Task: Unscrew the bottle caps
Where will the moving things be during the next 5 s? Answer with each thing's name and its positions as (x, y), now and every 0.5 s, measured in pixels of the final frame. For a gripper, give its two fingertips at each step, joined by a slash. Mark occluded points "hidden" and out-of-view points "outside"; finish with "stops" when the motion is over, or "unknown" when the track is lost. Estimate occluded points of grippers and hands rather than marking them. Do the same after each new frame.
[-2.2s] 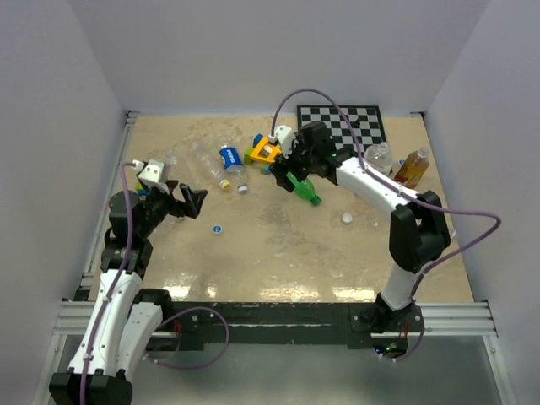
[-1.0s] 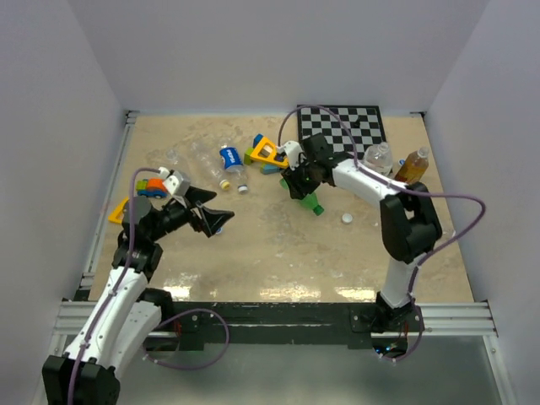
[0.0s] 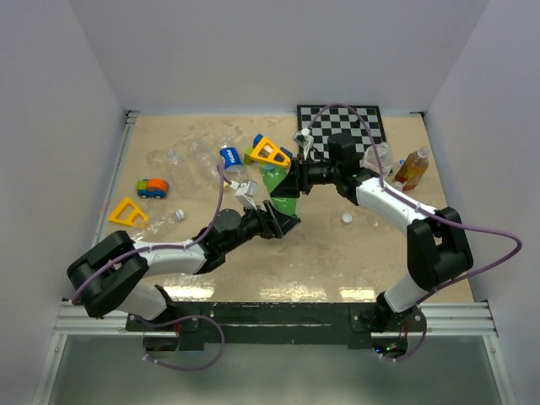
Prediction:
green plastic bottle: (281, 190) (282, 189) (273, 188) (264, 199) (274, 220) (277, 223) (278, 222) (279, 223) (283, 222) stops
green bottle cap: (293, 218) (293, 217) (270, 216) (251, 224) (254, 238) (258, 237) (259, 234) (257, 229) (257, 223) stops
robot's left gripper: (285, 216)/(299, 218) (289, 208)/(299, 209) (271, 211)/(279, 214) (246, 218)/(253, 221) (257, 235)/(262, 239) (264, 231)/(268, 236) (262, 228)/(267, 232) (241, 205)/(255, 229) (253, 212)/(260, 224) (258, 215)/(262, 221) (259, 216)/(264, 224)
robot's right gripper: (271, 194)/(275, 190) (272, 192)/(276, 188) (271, 196)/(277, 188) (286, 205)/(290, 180) (286, 237)/(269, 207) (283, 236)/(270, 212) (282, 234)/(273, 215) (283, 241)/(275, 221) (278, 236)/(273, 215) stops

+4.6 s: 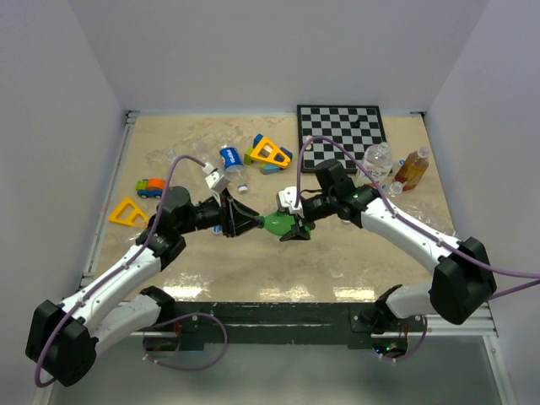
robot's left gripper: (259, 215)/(263, 221) (258, 218)/(264, 227) (256, 218)/(262, 228) (256, 219)/(260, 226) (256, 219)/(260, 223) (252, 216)/(257, 214) (252, 216)/(257, 213) (231, 208)/(250, 221) (242, 202)/(249, 230) (257, 211)/(259, 230) (259, 216)/(260, 232)

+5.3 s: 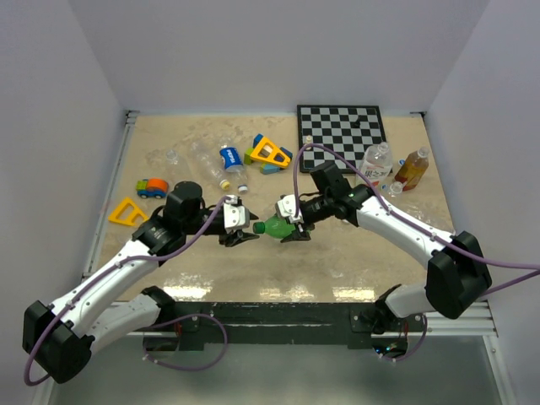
robot's left gripper: (258, 219)/(259, 235) (259, 222)/(260, 233) (257, 226)/(262, 231) (248, 224)/(258, 228) (238, 211)/(249, 244) (254, 217)/(257, 242) (258, 225)/(259, 239) (258, 225)/(261, 233) (253, 227)/(263, 231) (240, 211)/(252, 242) (253, 216)/(257, 242)

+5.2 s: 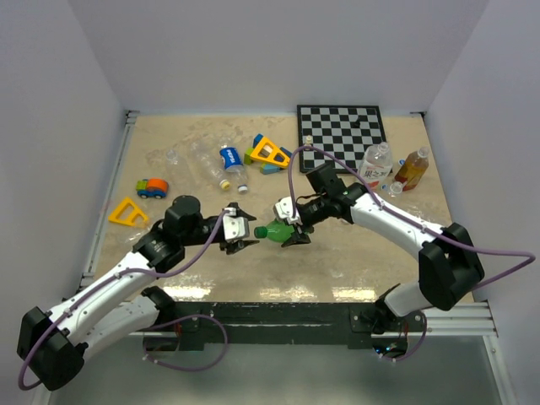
robot's left gripper: (256, 219)/(259, 240) (261, 224)/(262, 236) (261, 223)/(264, 231) (252, 217)/(264, 227) (250, 213)/(257, 246) (259, 217)/(261, 240) (262, 225)/(264, 234) (257, 225)/(263, 225) (232, 200)/(253, 218) (255, 218)/(259, 246) (261, 223)/(262, 237)

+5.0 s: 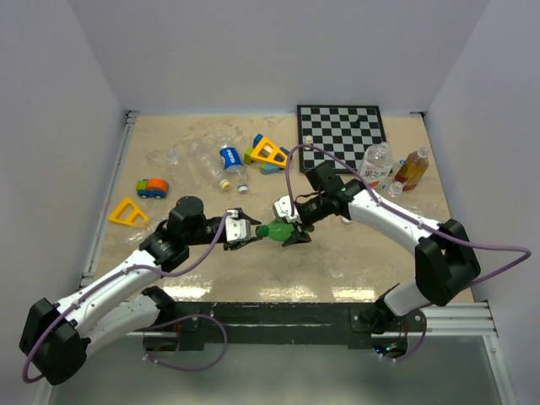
robot's left gripper: (261, 223)/(262, 237) (261, 223)/(264, 232) (256, 230)/(264, 233) (242, 213)/(257, 233) (253, 219)/(258, 245) (262, 226)/(264, 244) (264, 226)/(266, 233) (261, 229)/(267, 232) (239, 209)/(260, 220) (234, 194)/(252, 222) (250, 214)/(256, 244)

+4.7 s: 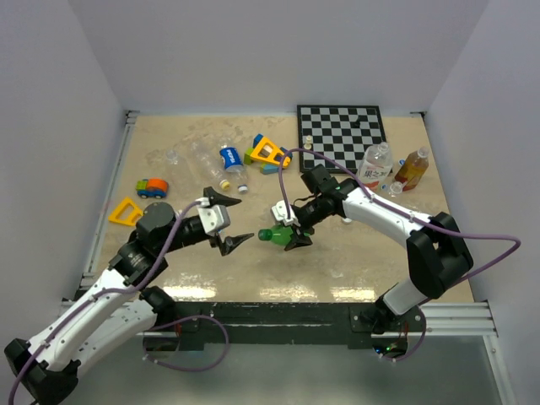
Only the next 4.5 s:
green bottle cap: (265, 235) (266, 234) (266, 234) (266, 234) (267, 233) (262, 227) (244, 227) (232, 234) (226, 240) (223, 242)
robot's left gripper: (242, 201)/(254, 233) (253, 213)/(258, 243) (261, 219)/(263, 244) (266, 225)/(267, 239) (268, 227)/(268, 238) (259, 218)/(266, 222) (237, 215)/(246, 218) (219, 234)/(228, 237) (218, 235)/(227, 237) (213, 226)/(234, 230)

